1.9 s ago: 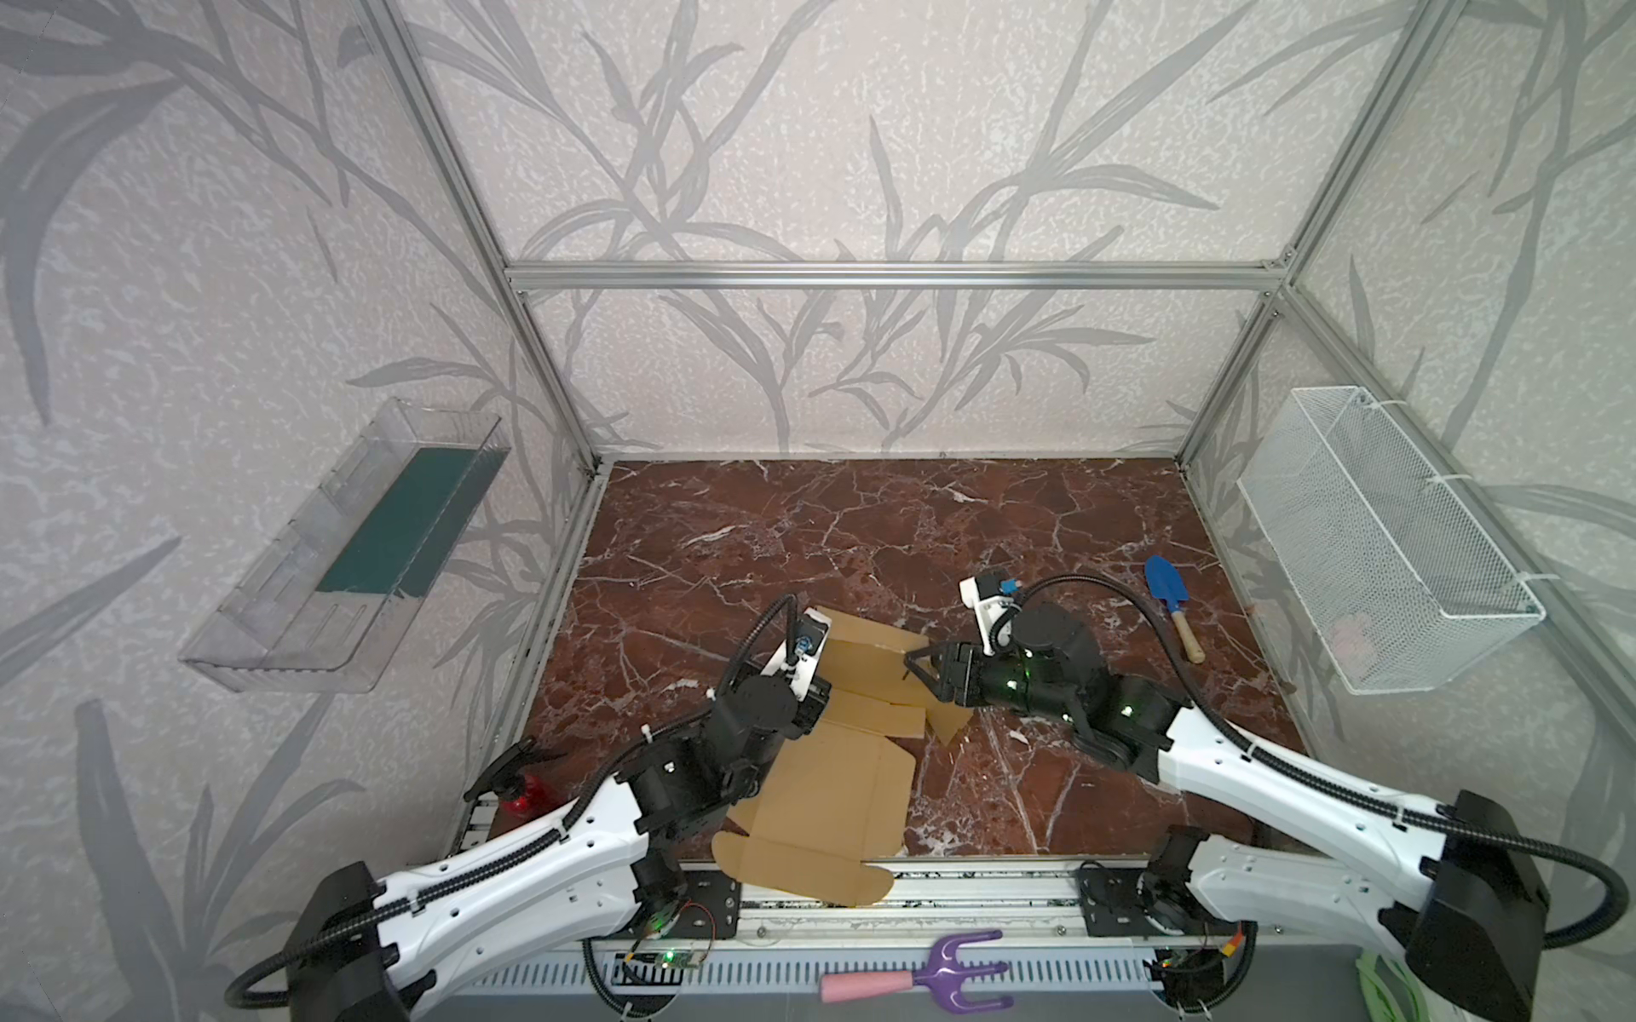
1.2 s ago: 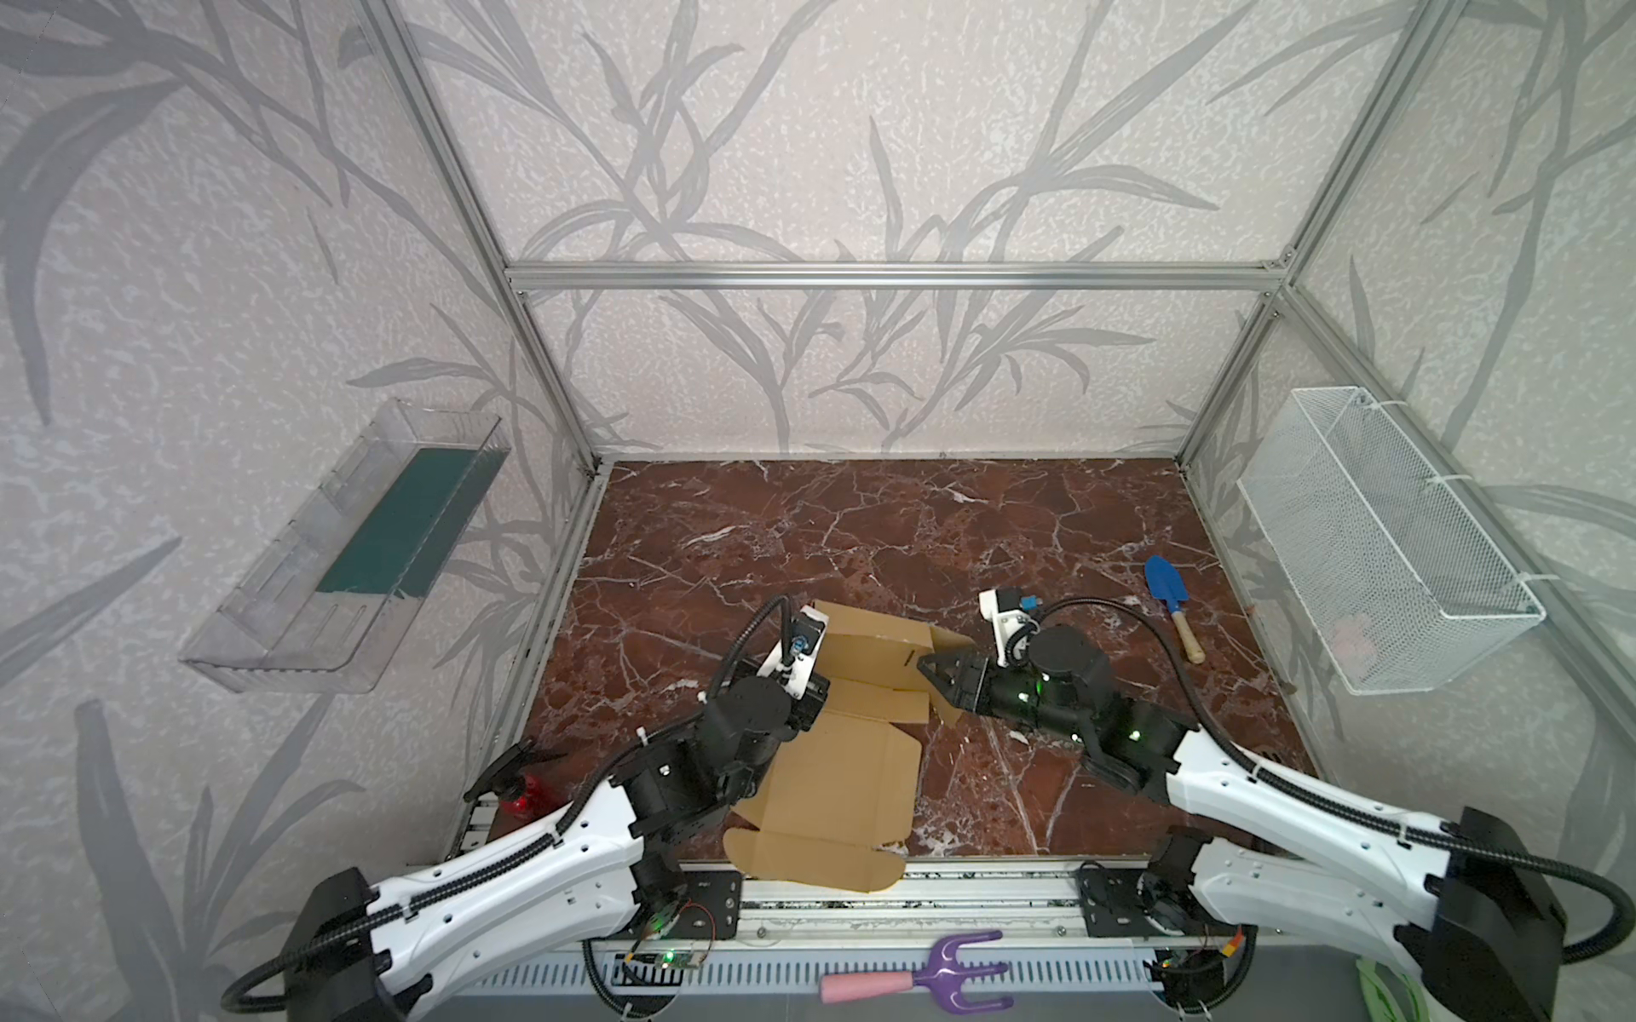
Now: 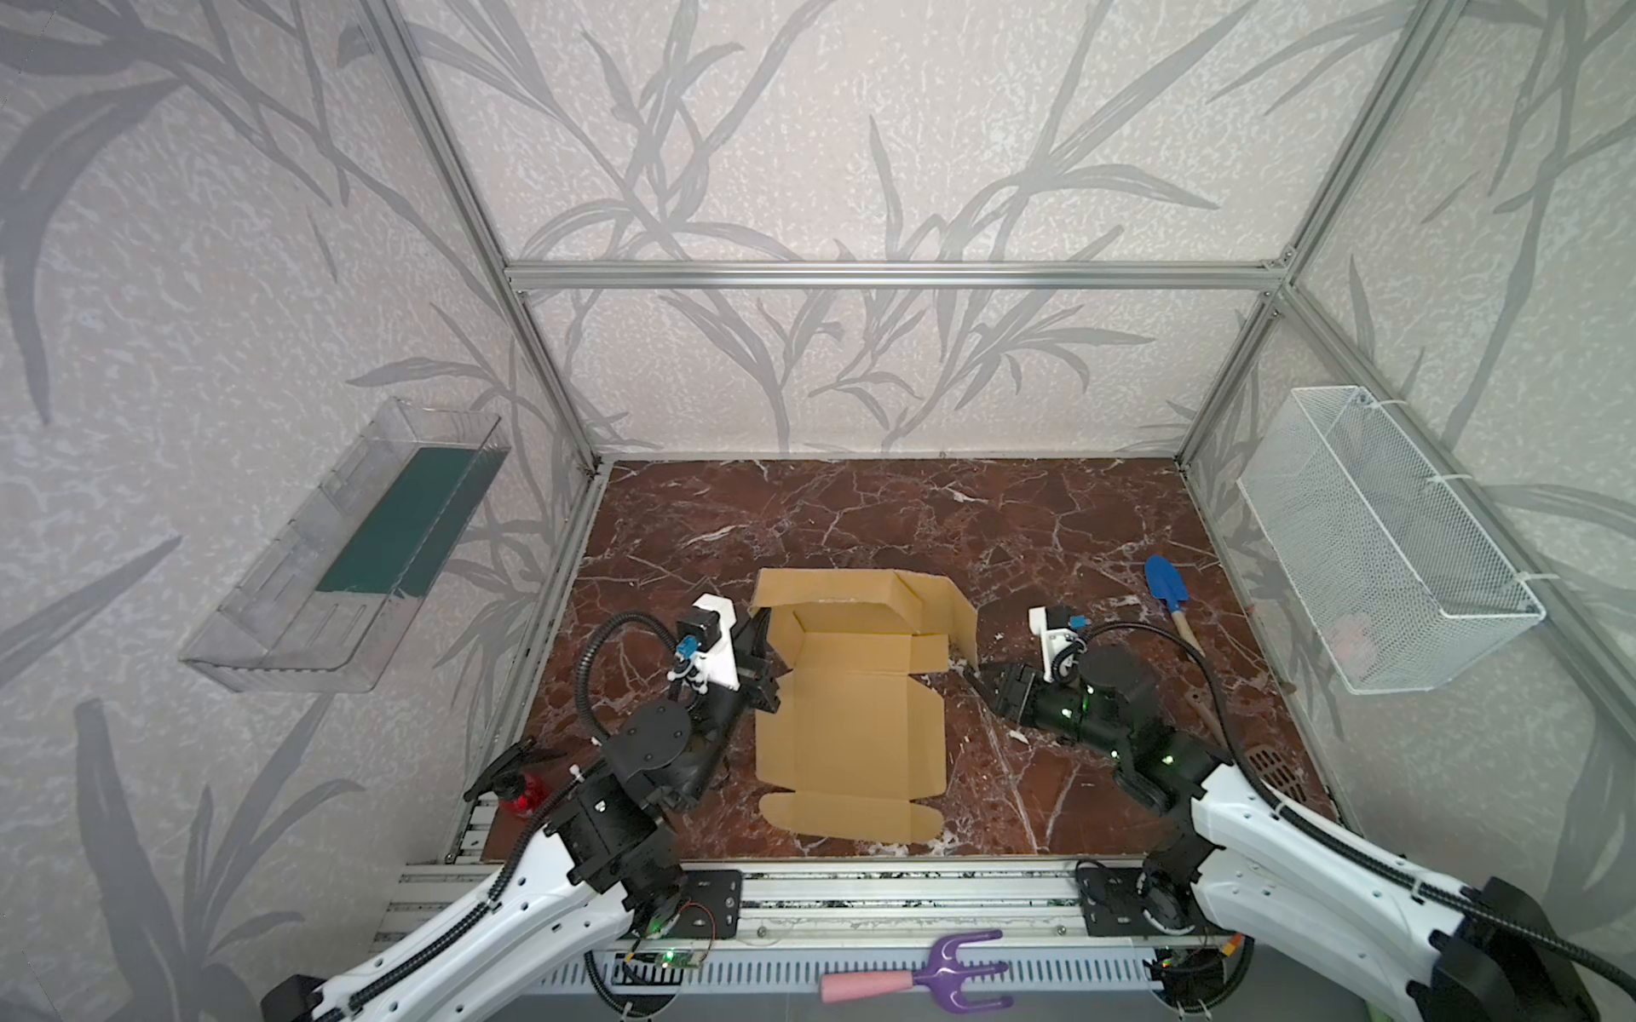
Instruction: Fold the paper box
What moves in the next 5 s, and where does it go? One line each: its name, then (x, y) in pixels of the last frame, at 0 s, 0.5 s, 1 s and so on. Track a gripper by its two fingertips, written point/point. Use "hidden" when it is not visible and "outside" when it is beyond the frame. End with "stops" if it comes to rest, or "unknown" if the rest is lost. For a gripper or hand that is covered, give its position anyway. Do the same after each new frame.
brown cardboard box: (856, 700) (858, 702) (859, 705) (862, 703) (864, 703) (864, 705) (846, 715) (854, 731) (851, 736) (856, 749) (846, 749)
robot's left gripper: (768, 606)/(770, 607) (772, 607)/(773, 607) (771, 606)/(773, 607) (771, 606)/(773, 607) (776, 607)/(777, 608) (777, 608)/(779, 608) (783, 616)/(785, 616) (803, 632)/(804, 632) stops
robot's right gripper: (965, 671)/(982, 676) (940, 664)/(951, 668) (941, 664)/(951, 666) (943, 665)/(951, 664) (929, 675)/(936, 672) (942, 673)/(952, 671) (994, 696)/(1013, 692) (977, 690)/(1002, 680) (950, 694)/(972, 680) (941, 691)/(961, 674) (958, 694)/(979, 668)

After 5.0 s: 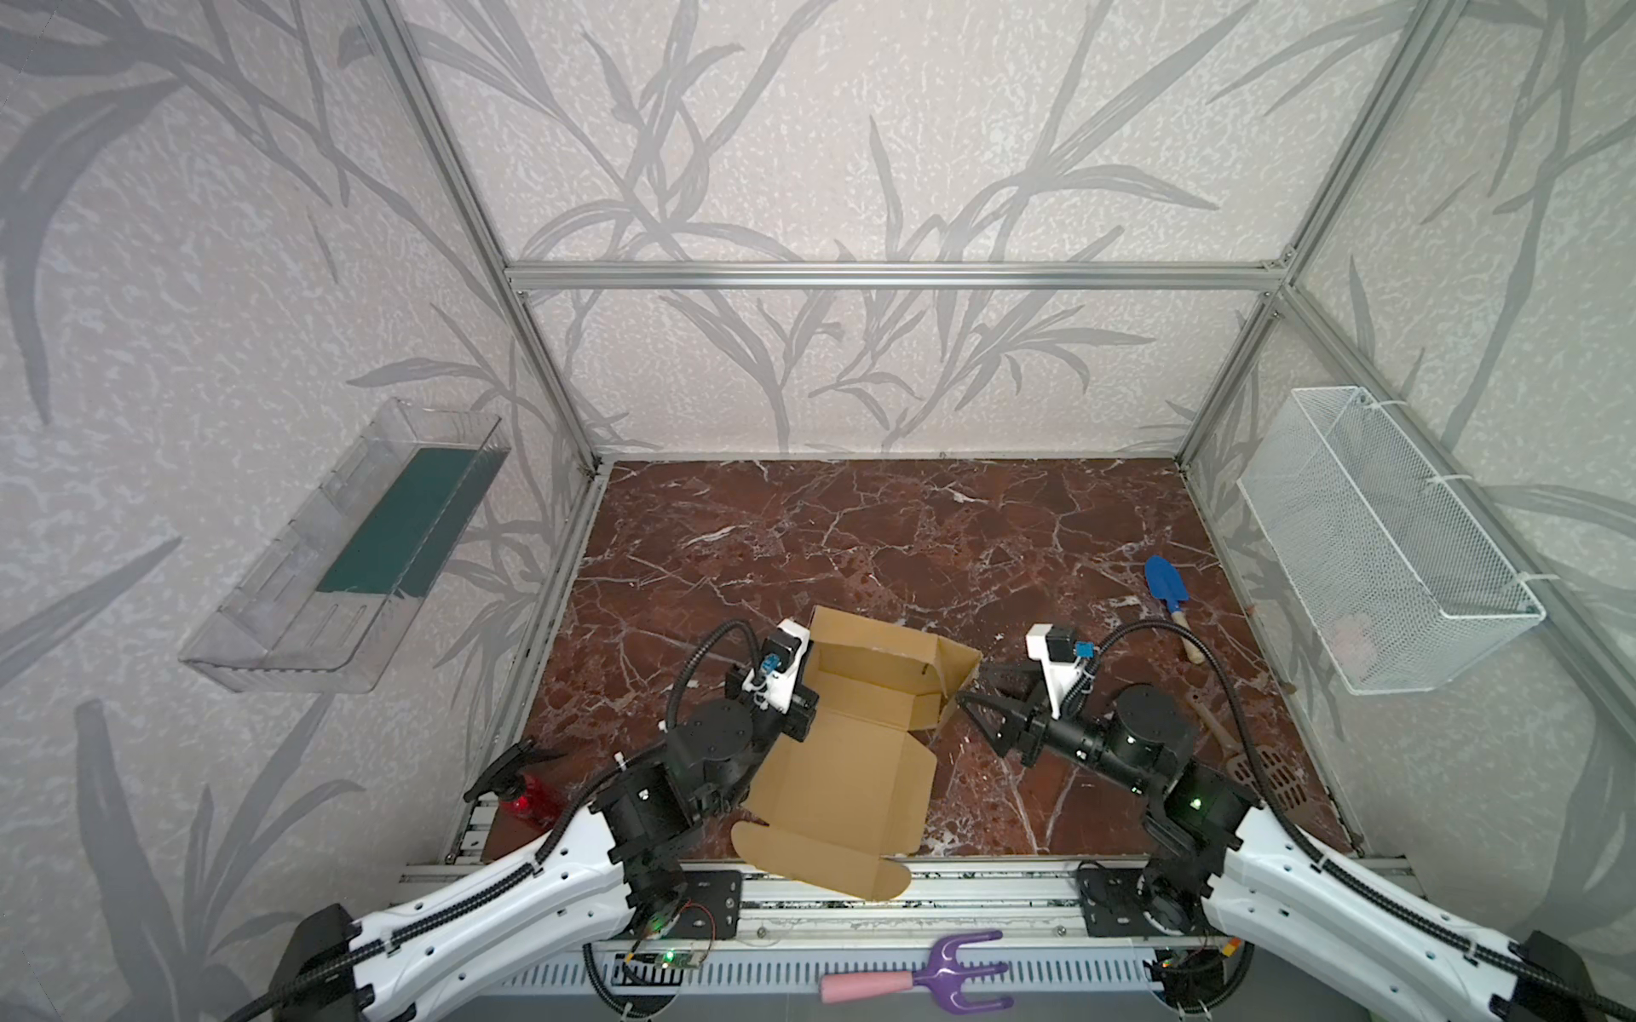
robot's right gripper: (958, 694)/(979, 668) (1015, 666)/(1048, 656) (968, 675)/(1000, 668) (951, 675)/(977, 666) (947, 693)/(970, 680) (932, 721)/(955, 703) (924, 726)/(948, 705) (915, 720)/(940, 697) (912, 727)/(937, 701) (918, 717)/(939, 695) (906, 692)/(930, 676)

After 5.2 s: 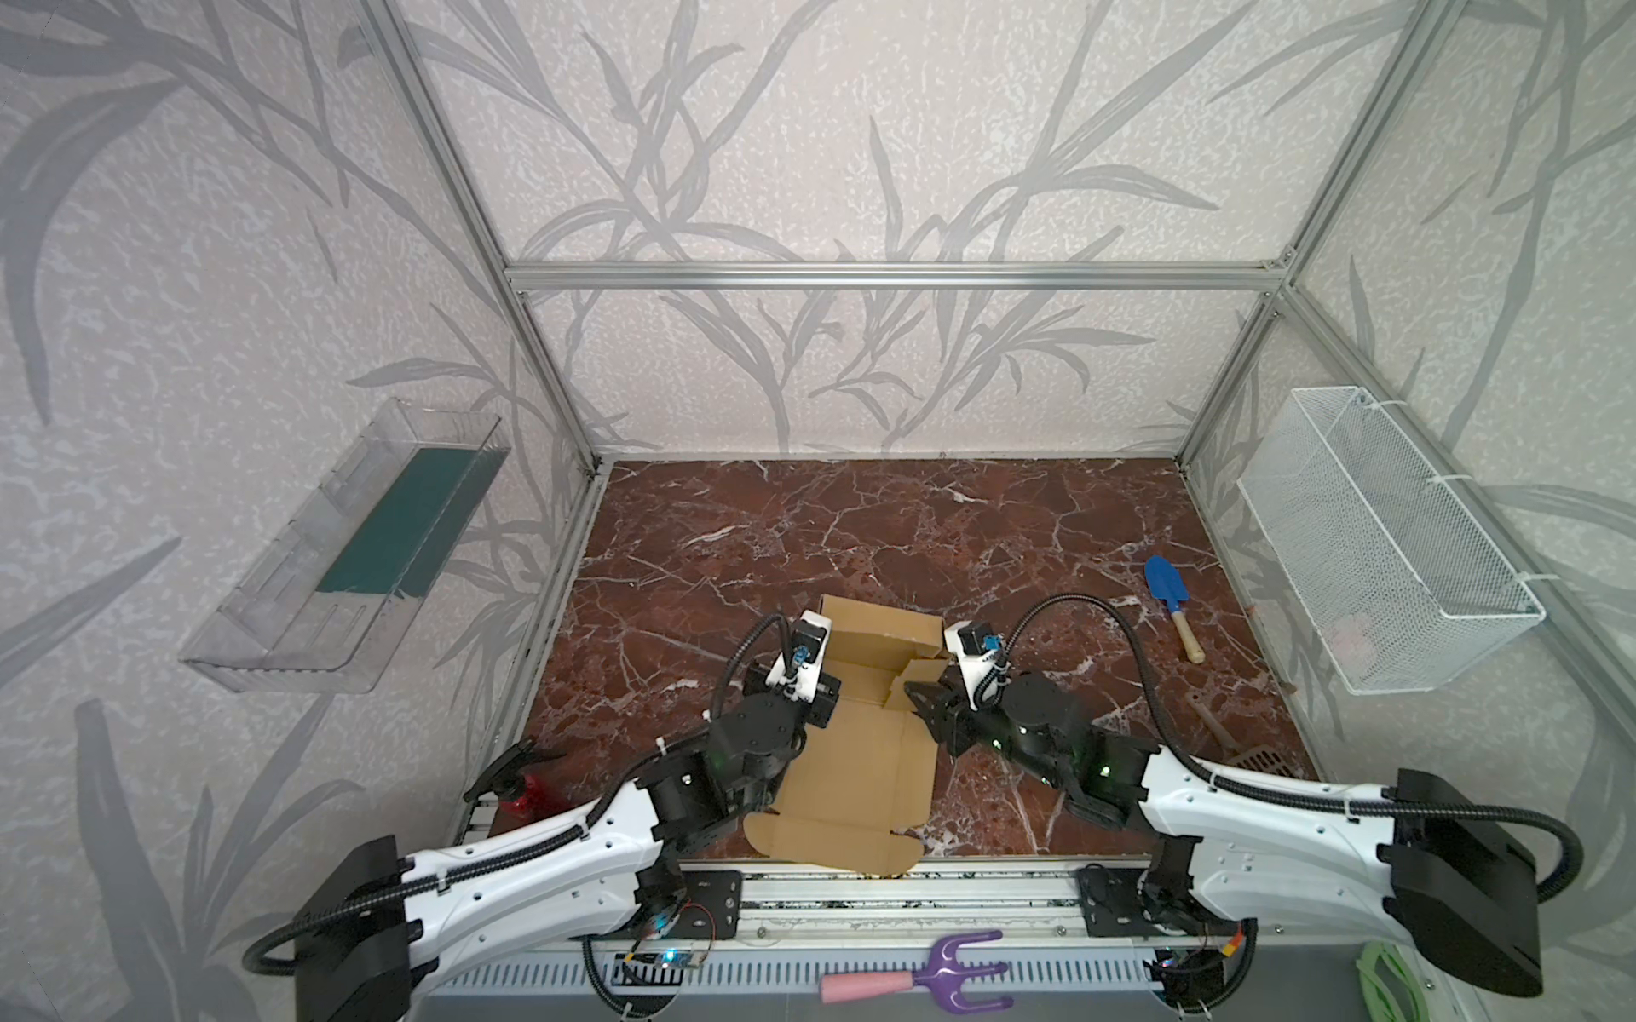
robot's left gripper: (819, 629)/(821, 630) (809, 635)/(811, 636) (796, 651)/(798, 651) (798, 656)/(800, 657) (796, 656)/(798, 656) (791, 657)/(792, 657) (791, 660)/(793, 660) (792, 658)/(794, 658) (797, 658)/(798, 658) (797, 658)/(799, 658) (808, 648)/(809, 648)
robot's right gripper: (906, 686)/(930, 671) (904, 674)/(927, 661) (889, 669)/(911, 655) (888, 667)/(909, 654) (886, 663)/(904, 652) (885, 658)/(904, 647) (889, 653)/(906, 643) (892, 648)/(907, 640) (887, 645)/(905, 635) (891, 640)/(905, 633) (904, 633)/(915, 629)

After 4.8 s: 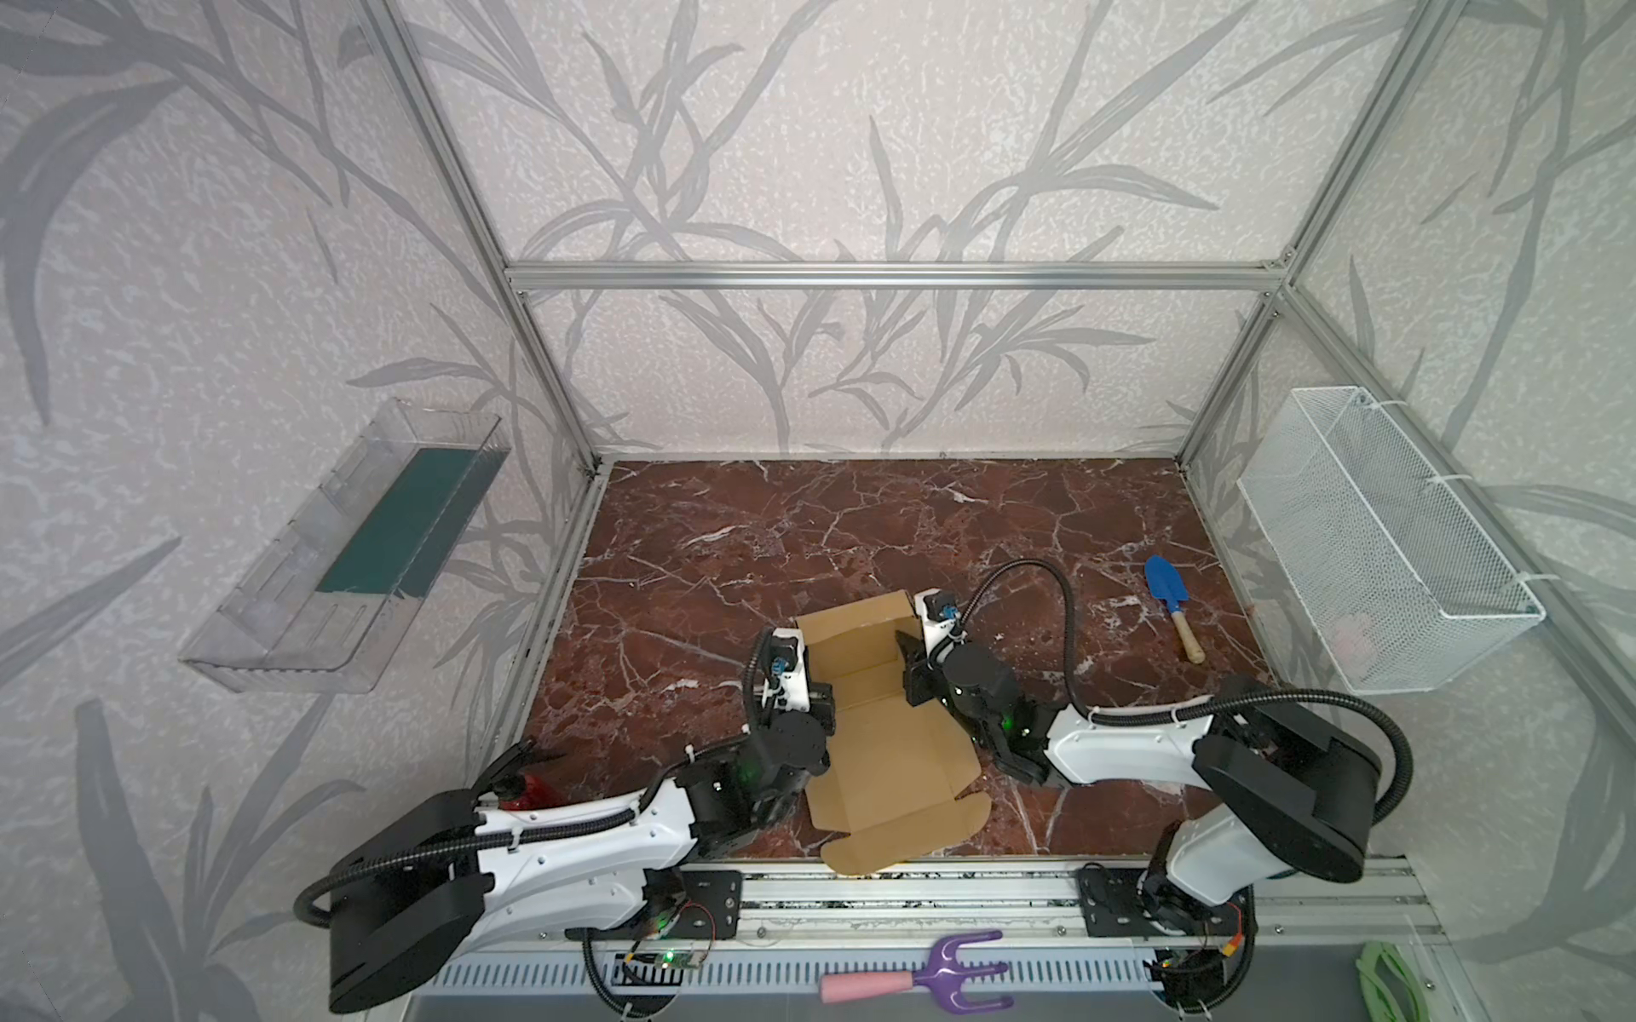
robot's left gripper: (804, 650)/(805, 650) (810, 644)/(812, 644) (821, 639)/(823, 639) (818, 639)/(820, 639) (816, 639)/(818, 639) (816, 641)/(817, 641) (812, 648)/(814, 648) (795, 653)/(820, 653) (795, 664)/(826, 665) stops

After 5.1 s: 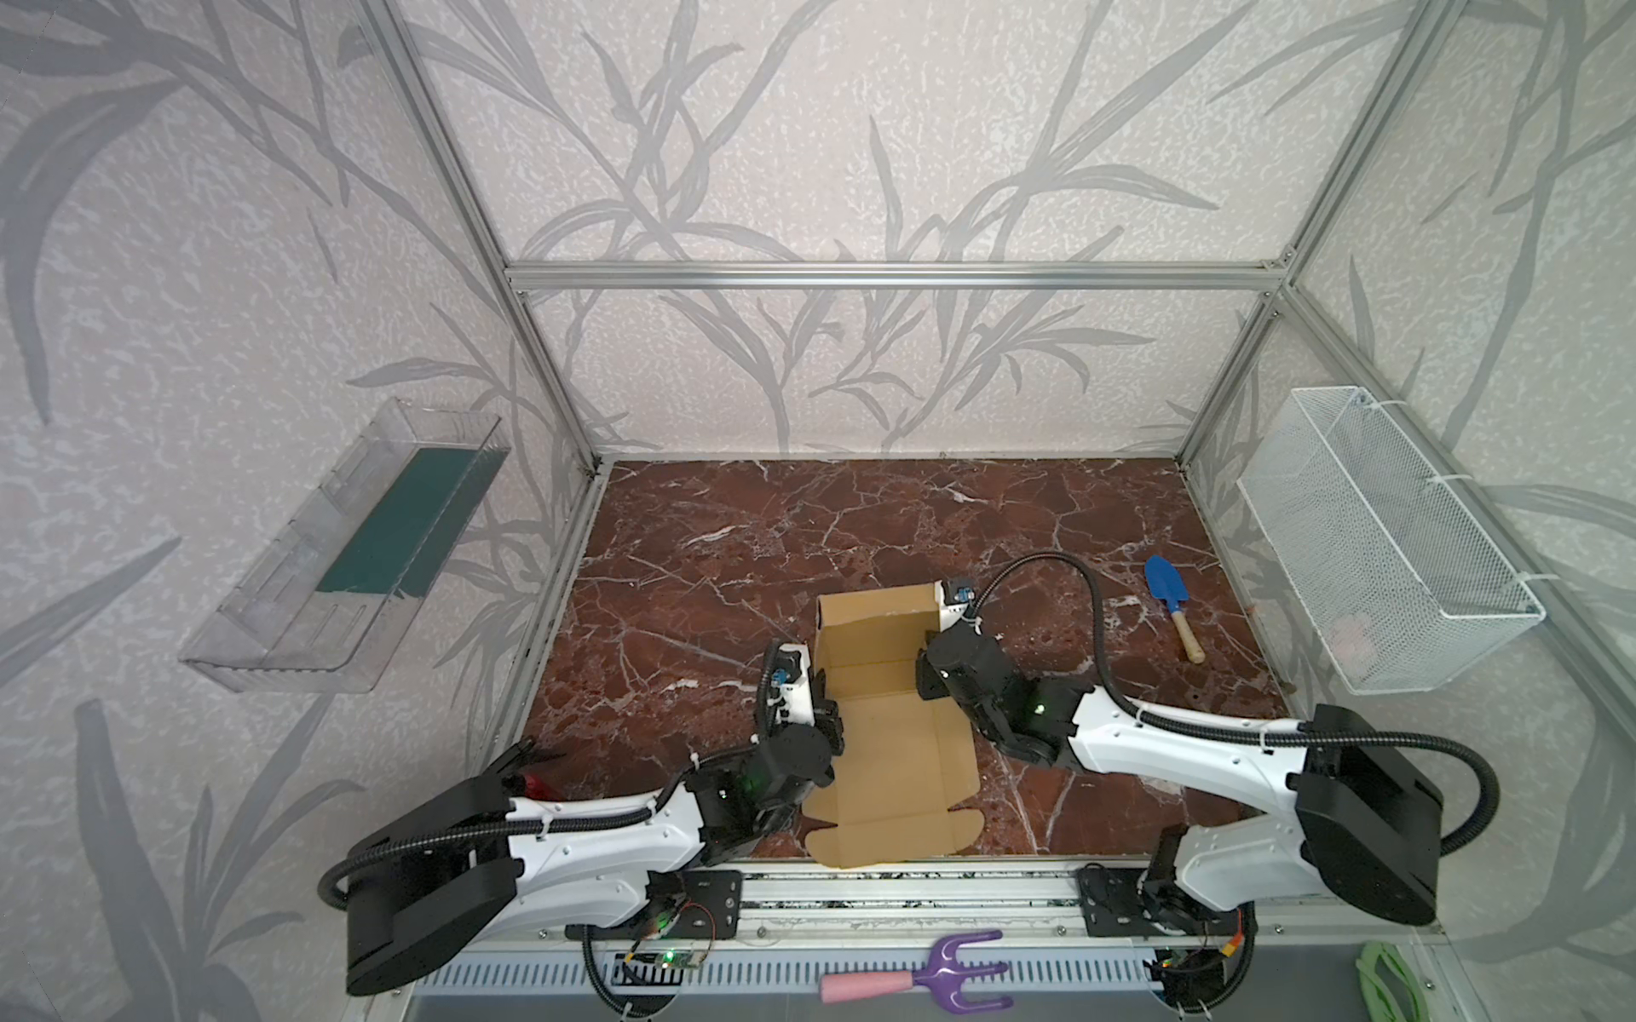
brown cardboard box: (889, 728) (887, 726) (878, 736) (868, 747) (871, 775) (876, 802) (866, 800) (853, 793) (843, 790) (835, 787) (830, 787)
robot's left gripper: (819, 673)/(823, 673) (817, 670)/(818, 671) (811, 665)/(813, 665) (806, 661)/(807, 661) (841, 698)/(842, 698) (859, 703)/(860, 704) (859, 703)/(860, 703) (847, 699)/(848, 699) stops
robot's right gripper: (927, 634)/(930, 634) (924, 636)/(927, 636) (892, 654)/(921, 646) (956, 648)/(997, 632) (955, 620)/(992, 615) (905, 649)/(931, 648) (892, 674)/(914, 672) (898, 676)/(916, 673) (892, 683)/(907, 678) (884, 682)/(898, 680) (875, 688)/(893, 685)

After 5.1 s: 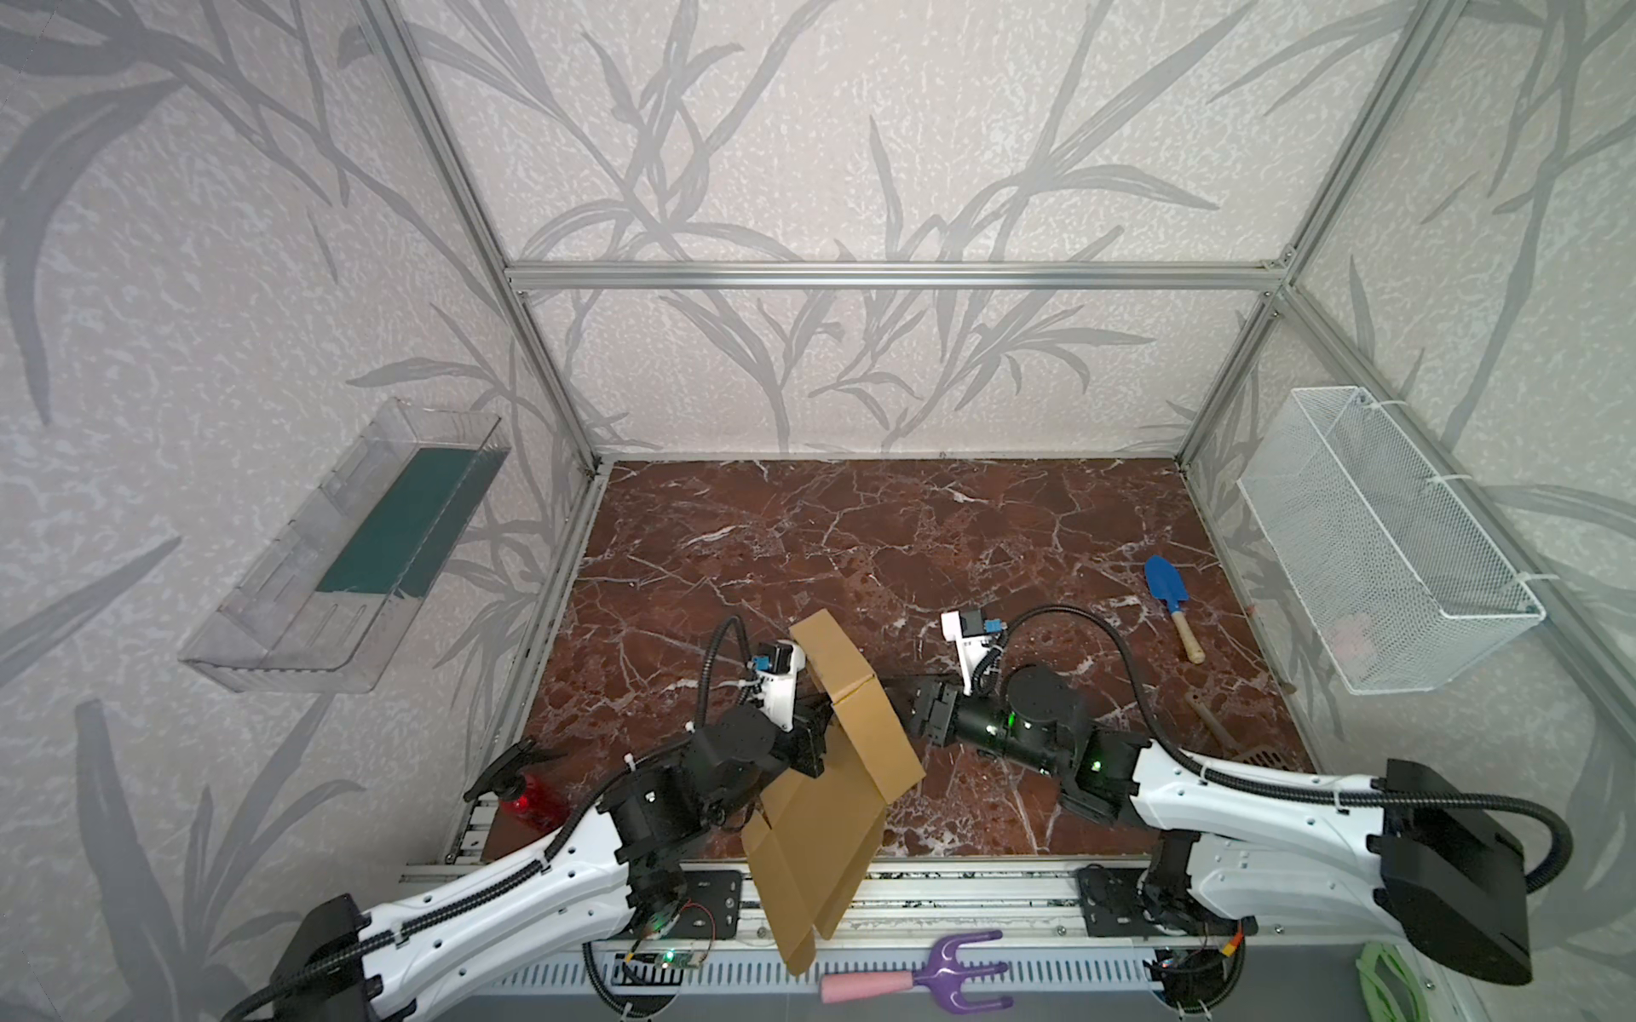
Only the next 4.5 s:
brown cardboard box: (828, 787) (867, 779) (860, 783) (859, 783) (859, 779) (853, 782) (845, 783) (844, 776) (851, 756) (852, 747)
robot's left gripper: (836, 695)/(837, 696) (833, 694)/(834, 694) (824, 701)/(826, 702) (824, 700)/(825, 701) (822, 699)/(823, 699) (813, 696)/(815, 696) (804, 726)/(805, 727) (807, 727)/(810, 729) (806, 702)/(825, 709) (757, 619)/(790, 626)
robot's right gripper: (871, 688)/(889, 685) (949, 661)/(971, 659) (966, 666)/(994, 657) (936, 676)/(962, 669) (959, 669)/(986, 663) (975, 665)/(1006, 655) (974, 676)/(1005, 665) (971, 686)/(1002, 674) (965, 690)/(996, 678) (941, 691)/(972, 679)

